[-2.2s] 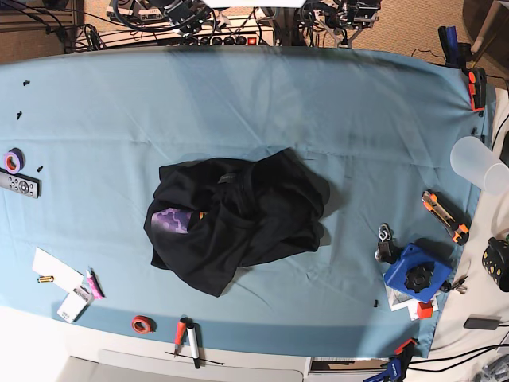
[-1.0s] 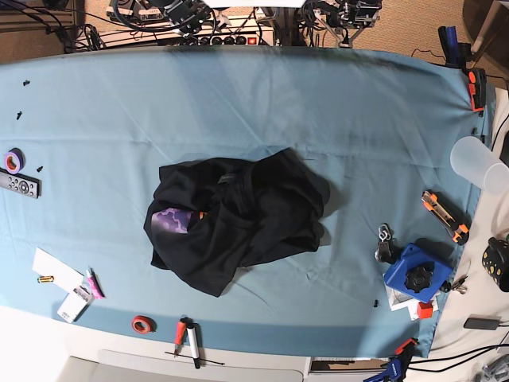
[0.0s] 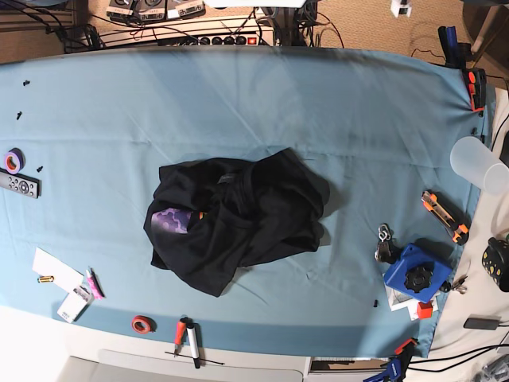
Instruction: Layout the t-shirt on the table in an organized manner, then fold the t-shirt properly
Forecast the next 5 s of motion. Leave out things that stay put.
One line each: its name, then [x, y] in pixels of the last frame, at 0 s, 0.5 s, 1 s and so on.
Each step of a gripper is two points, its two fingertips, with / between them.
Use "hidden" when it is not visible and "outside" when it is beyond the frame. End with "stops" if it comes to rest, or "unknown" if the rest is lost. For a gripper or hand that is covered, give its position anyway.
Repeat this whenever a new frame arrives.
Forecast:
black printed t-shirt: [235, 216] [235, 216] [235, 216] [235, 216] [235, 216] [235, 216] [216, 236] [167, 208] [153, 201] stops
robot's left gripper: outside outside [404, 82]/[403, 82] [396, 129]/[365, 113] [397, 136]/[365, 119] [398, 144]/[366, 127] [398, 147]/[366, 131] [339, 136]/[309, 114] [258, 172]/[234, 144] [248, 178]/[226, 152] [282, 180]/[256, 158]
robot's right gripper: outside [164, 3]/[164, 3] [150, 84]/[149, 84] [165, 101]/[146, 112] [225, 164]/[206, 173] [248, 169]/[235, 175] [197, 238]/[195, 239] [54, 229]/[52, 228] [44, 194]/[43, 193] [42, 187]/[31, 181] [74, 191]/[62, 190]

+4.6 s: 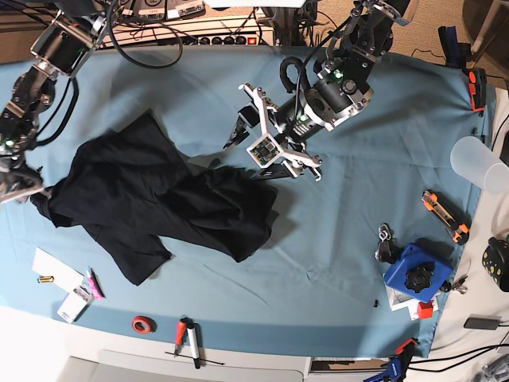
black printed t-shirt: [151, 199] [151, 199] [150, 199] [148, 199] [138, 193] [137, 181] [131, 172] [131, 172] [131, 172] [142, 195] [166, 229]
black cable tie: [263, 179] [263, 179] [263, 179] [263, 179] [263, 179] [263, 179] [263, 179] hidden hidden hidden [282, 193]
robot's left gripper: [249, 177]/[227, 151] [294, 189]/[267, 168] [331, 195]/[301, 179] [330, 195]/[301, 178] [306, 187]/[278, 167] [269, 185]/[247, 158] [255, 239]/[235, 217] [245, 230]/[228, 212] [250, 219]/[235, 203] [247, 222]/[245, 220] [325, 320]/[322, 319]
robot's right gripper: [32, 190]/[21, 183] [93, 179]/[81, 178] [130, 138]/[117, 141] [90, 137]/[88, 137] [9, 122]/[8, 121] [9, 100]/[8, 100] [12, 75]/[11, 75] [11, 74]/[9, 74] [11, 74]/[10, 73] [17, 99]/[16, 98] [8, 184]/[7, 184]

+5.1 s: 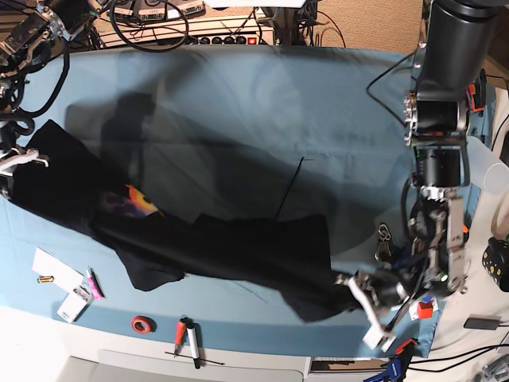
black printed t-shirt: [171, 232] [189, 205] [191, 203] [191, 203] [191, 202] [191, 202] [200, 198] [210, 185] stops
robot's left gripper: [335, 312]/[333, 311] [360, 231]/[352, 229] [340, 247]/[324, 236] [310, 237]/[297, 217] [309, 225]/[308, 224] [298, 237]/[297, 236] [349, 188]/[348, 187] [367, 120]/[365, 119] [369, 175]/[368, 174] [342, 115]/[330, 96] [330, 103]/[324, 84]
robot's right gripper: [16, 190]/[15, 189] [33, 162]/[32, 162] [33, 161]/[32, 161] [32, 157]/[31, 157] [32, 157]/[31, 157] [32, 158]/[30, 158] [39, 142]/[38, 142] [64, 107]/[63, 107] [43, 174]/[41, 174] [44, 168]/[43, 168] [41, 165]/[40, 165]

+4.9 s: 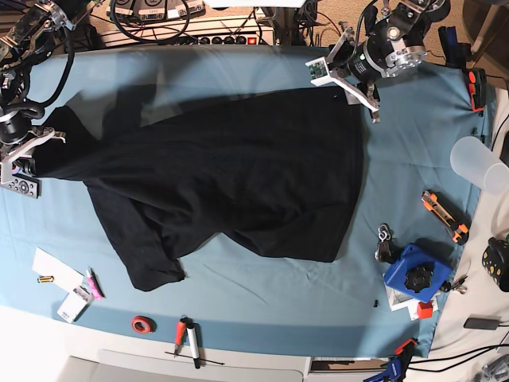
black printed t-shirt: [212, 181] [211, 184] [204, 199] [196, 210] [198, 237] [230, 314] [225, 321] [222, 320] [232, 322] [251, 326] [254, 298]
black cable tie: hidden hidden hidden hidden [283, 193] [285, 203] [289, 224] [289, 224] [292, 225] [297, 225] hidden
robot's left gripper: [331, 101]/[325, 82] [330, 110]/[329, 107] [365, 137]/[364, 136] [357, 161]/[356, 160] [363, 267]/[362, 266] outside outside outside [358, 354]/[357, 353] outside outside
robot's right gripper: [41, 165]/[40, 165] [41, 165]/[40, 165] [41, 169]/[40, 169] [43, 179]/[41, 179] [72, 290]/[71, 290] outside [29, 380]/[28, 380] outside/[30, 380] [96, 355]/[95, 355] outside outside

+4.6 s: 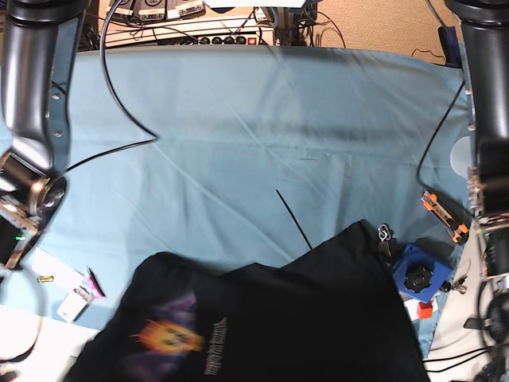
black printed t-shirt: [254, 326] [254, 291] [254, 256] [254, 221] [250, 212] [246, 203] [241, 205] [236, 248] [230, 292] [227, 317] [214, 314]
black cable tie: [297, 225] hidden hidden hidden hidden hidden hidden hidden hidden [280, 185] [280, 185]
robot's left gripper: outside [436, 365]/[435, 364] [405, 268]/[404, 267] [391, 172]/[391, 172] [403, 92]/[402, 91] [409, 134]/[408, 134] [357, 225]/[356, 224] [364, 380]/[363, 380] outside outside outside
robot's right gripper: outside outside [116, 297]/[115, 297] [106, 187]/[105, 187] [110, 88]/[109, 89] [76, 131]/[75, 132] [94, 217]/[93, 217] [49, 367]/[48, 367] [38, 363]/[37, 362] [44, 357]/[43, 357] [48, 365]/[47, 365]

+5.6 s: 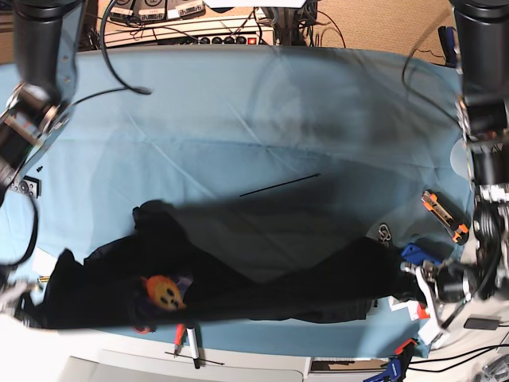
black printed t-shirt: [207, 283] [238, 252] [243, 248] [224, 287] [228, 332] [269, 328] [270, 294] [254, 330] [231, 334] [223, 330] [223, 330]
robot's left gripper: [390, 299]/[390, 298] [417, 238]/[416, 237] [398, 228]/[397, 227] [376, 345]/[375, 344] outside outside [449, 333]/[448, 332] outside outside outside outside
robot's right gripper: [49, 325]/[48, 325] [71, 238]/[70, 239] [81, 240]/[79, 240] [88, 357]/[87, 357] outside outside [84, 367]/[84, 367] [61, 376]/[60, 376] outside outside outside

